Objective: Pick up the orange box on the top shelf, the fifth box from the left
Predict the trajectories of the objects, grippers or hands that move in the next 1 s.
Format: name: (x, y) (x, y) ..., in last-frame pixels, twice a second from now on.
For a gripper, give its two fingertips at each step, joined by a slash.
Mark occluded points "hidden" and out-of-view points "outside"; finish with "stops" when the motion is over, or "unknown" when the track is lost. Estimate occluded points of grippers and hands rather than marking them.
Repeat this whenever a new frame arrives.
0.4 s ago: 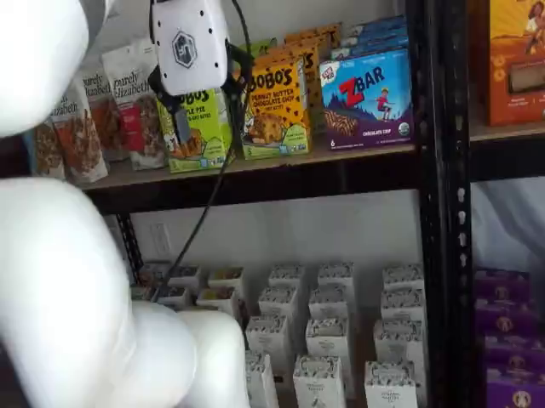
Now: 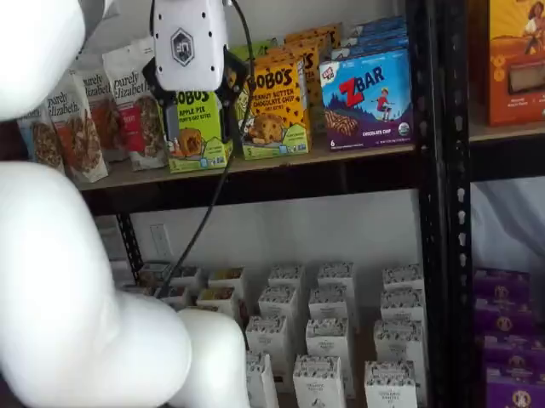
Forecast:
gripper: (177, 135)/(227, 138) (188, 125)/(236, 125) (210, 112)/(254, 105)

